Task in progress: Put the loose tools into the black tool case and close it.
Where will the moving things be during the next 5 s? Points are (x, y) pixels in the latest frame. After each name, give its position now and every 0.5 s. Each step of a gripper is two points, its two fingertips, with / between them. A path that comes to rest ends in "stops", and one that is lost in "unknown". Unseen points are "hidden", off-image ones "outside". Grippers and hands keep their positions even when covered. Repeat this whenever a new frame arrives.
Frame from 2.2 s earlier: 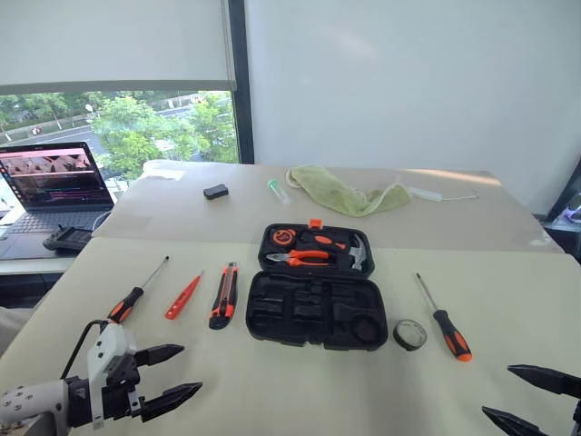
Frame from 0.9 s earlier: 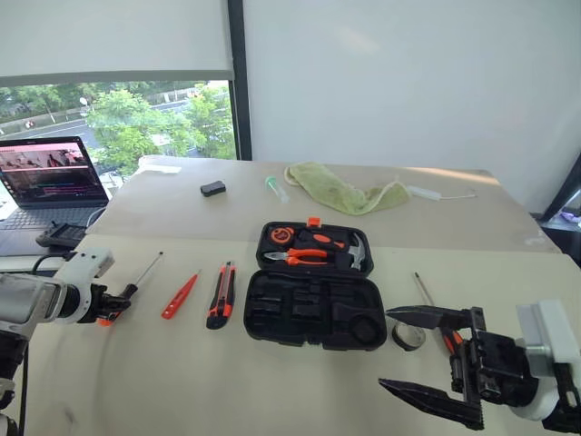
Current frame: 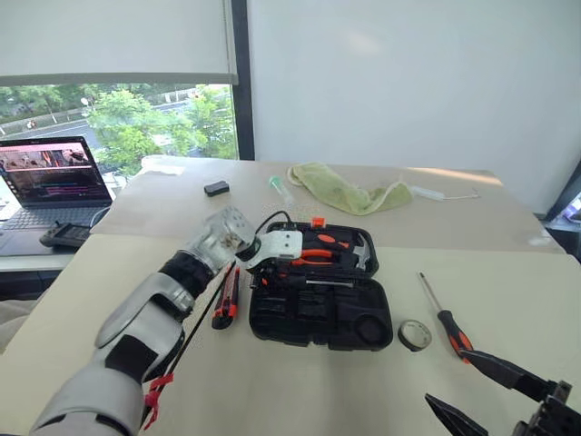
black and orange screwdriver: (451, 325) (454, 327) (456, 328) (458, 329) (457, 329) (455, 328) (450, 327) (398, 310) (334, 289) (331, 290) (329, 291)
red voltage tester pen: hidden hidden hidden (193, 294) hidden (191, 298) (188, 298) (185, 298) (182, 299) stops
left gripper: (282, 279)/(284, 285) (292, 277)/(294, 283) (303, 275)/(305, 279) (313, 272)/(316, 275) (312, 265)/(314, 271) (308, 275)/(308, 309) (309, 288)/(311, 337) (276, 280)/(282, 324) (234, 267)/(244, 306) (226, 285)/(236, 327) (222, 290)/(234, 333)
right gripper: (458, 352)/(425, 395) (464, 355)/(428, 398) (463, 354)/(427, 397) (463, 353)/(426, 396) (460, 334)/(421, 366) (470, 315)/(435, 338) (460, 328)/(443, 339) (408, 311)/(399, 320) (348, 284)/(343, 294) stops

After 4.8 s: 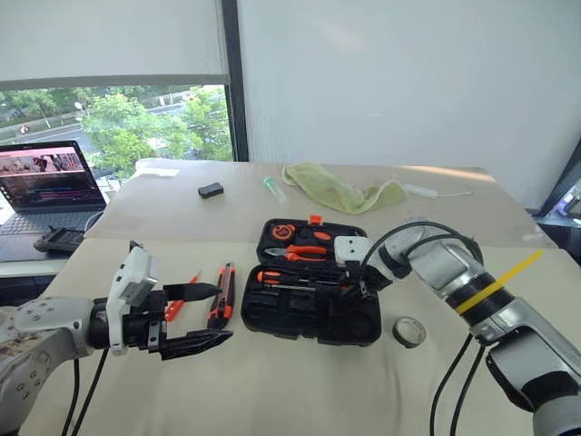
red voltage tester pen: (180, 300) (180, 300) (179, 300) (177, 300) (176, 300) (175, 301) (174, 302) (177, 301) (173, 302) (177, 301) (203, 284)
left gripper: (222, 290)/(233, 333) (222, 291)/(235, 333) (224, 290)/(237, 332) (221, 289)/(237, 327) (221, 287)/(237, 325) (224, 289)/(240, 327) (226, 283)/(244, 315) (230, 283)/(247, 314) (229, 291)/(245, 325) (209, 278)/(230, 305) (213, 268)/(230, 284)
right gripper: (344, 287)/(340, 298) (344, 287)/(340, 298) (343, 282)/(343, 304) (309, 281)/(308, 289) (291, 281)/(289, 285) (292, 276)/(289, 280) (353, 269)/(340, 285) (342, 275)/(339, 281) (323, 284)/(320, 290) (324, 288)/(321, 292) (338, 284)/(329, 307)

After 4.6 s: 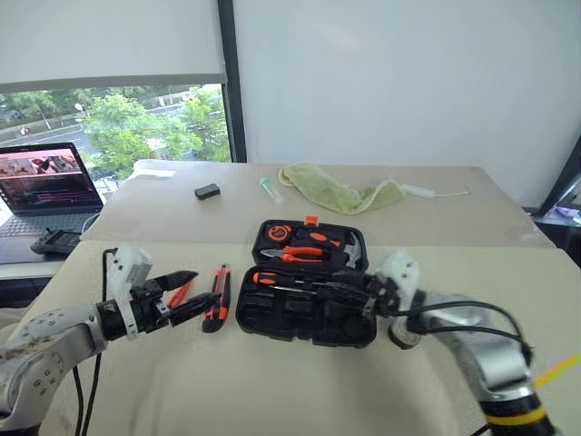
red voltage tester pen: (176, 301) (209, 280) (243, 259) (289, 282) (287, 287) (285, 292) (287, 293) stops
orange and black utility knife: (217, 299) (221, 297) (226, 295) stops
black tape roll: (404, 333) (409, 335) (414, 337) stops
black tool case: (307, 285) (313, 285) (318, 285) stops
left gripper: (199, 273)/(221, 294) (217, 266)/(232, 282) (234, 259)/(242, 269) (271, 280)/(271, 291) (271, 284)/(270, 295) (271, 287)/(270, 298) (285, 290)/(284, 299) (295, 293)/(295, 300) (300, 292)/(302, 298) (302, 276)/(304, 283) (302, 269)/(304, 276)
right gripper: (322, 282)/(317, 292) (342, 285)/(332, 311) (362, 287)/(348, 331) (383, 297)/(363, 346) (396, 305)/(371, 352) (408, 312)/(379, 358) (408, 312)/(379, 358) (409, 312)/(381, 358) (409, 311)/(380, 356) (405, 306)/(377, 353) (401, 305)/(374, 352)

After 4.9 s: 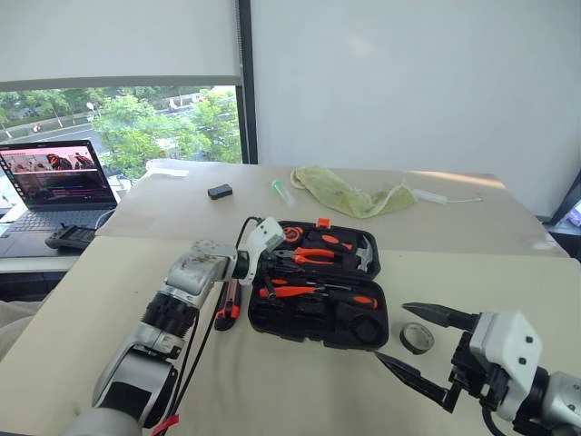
orange and black utility knife: (230, 297) (231, 297) (232, 296) (230, 297) (231, 297) (231, 298) (230, 298) (229, 297) (234, 290) (247, 259) (278, 254)
left gripper: (302, 269)/(304, 275) (303, 270)/(304, 277) (303, 271)/(304, 279) (302, 282)/(304, 288) (304, 285)/(305, 292) (302, 290)/(303, 296) (281, 264)/(280, 271) (255, 228)/(251, 235) (225, 276)/(242, 276) (239, 259)/(251, 264) (267, 252)/(273, 268)
right gripper: (401, 305)/(374, 352) (401, 305)/(374, 352) (401, 305)/(374, 352) (401, 307)/(373, 352) (401, 308)/(374, 354) (402, 310)/(375, 355) (399, 306)/(373, 353) (396, 302)/(370, 349) (381, 300)/(362, 347) (387, 299)/(365, 346) (396, 305)/(370, 351)

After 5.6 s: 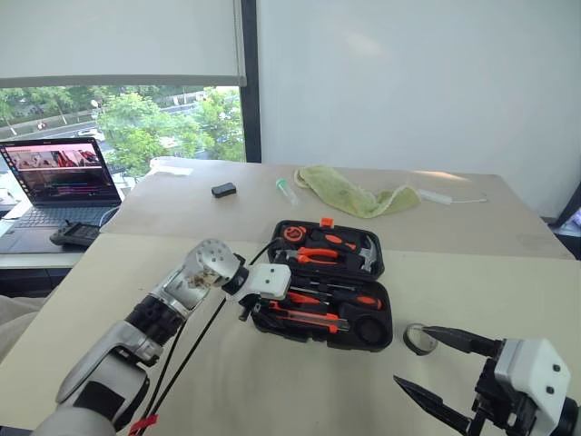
black tape roll: (420, 339) (418, 338) (418, 338) (419, 339) (419, 340) (417, 335) (418, 331) (399, 308) (385, 317) (371, 327) (366, 328)
left gripper: (282, 310)/(280, 324) (286, 308)/(281, 324) (294, 296)/(292, 302) (304, 309)/(305, 314) (306, 311)/(307, 316) (296, 309)/(298, 326) (283, 309)/(286, 341) (271, 307)/(276, 348) (264, 292)/(273, 326) (257, 277)/(271, 303) (250, 238)/(268, 246)
right gripper: (421, 329)/(393, 376) (422, 328)/(394, 375) (422, 322)/(393, 370) (421, 319)/(392, 366) (421, 320)/(393, 364) (420, 323)/(397, 355) (416, 326)/(402, 344) (394, 311)/(389, 319) (379, 311)/(375, 320) (364, 312)/(361, 322) (384, 256)/(368, 268)

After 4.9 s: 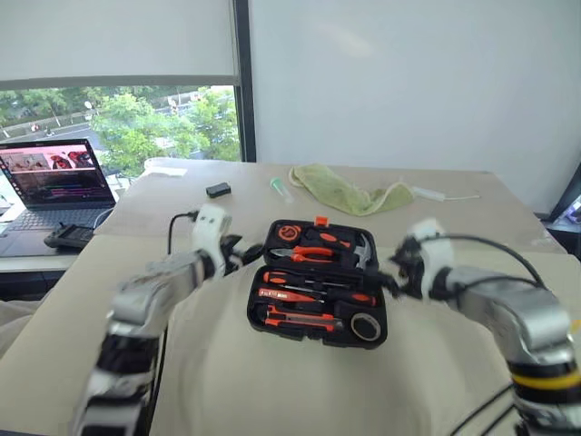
black and orange screwdriver: (336, 294) (334, 294) (334, 293) (334, 292) (339, 306) hidden hidden hidden hidden hidden hidden
red voltage tester pen: (289, 296) (286, 297) (285, 297) (286, 296) (289, 310) hidden hidden hidden hidden hidden hidden
orange and black utility knife: (300, 319) (297, 321) (297, 320) (298, 320) (302, 335) hidden hidden hidden hidden hidden hidden
black tape roll: (366, 328) (365, 329) (365, 328) (366, 326) (372, 341) hidden hidden hidden hidden hidden hidden
black tool case: (319, 285) (316, 286) (316, 282) (317, 273) (323, 293) (317, 333) (314, 343) (316, 343) (315, 332) (313, 314) (311, 295)
left gripper: (243, 237)/(266, 247) (264, 237)/(271, 243) (265, 232)/(270, 240) (262, 226)/(266, 233) (257, 251)/(258, 258) (228, 296)/(233, 314) (233, 288)/(238, 302) (251, 274)/(253, 279) (271, 276)/(271, 287) (283, 287)/(283, 309) (295, 297)/(296, 332)
right gripper: (389, 259)/(367, 274) (371, 253)/(367, 258) (368, 256)/(363, 263) (372, 252)/(366, 260) (391, 271)/(384, 277) (409, 318)/(401, 335) (409, 347)/(403, 358) (383, 405)/(379, 411) (364, 389)/(357, 397) (361, 351)/(345, 363) (357, 313)/(333, 329)

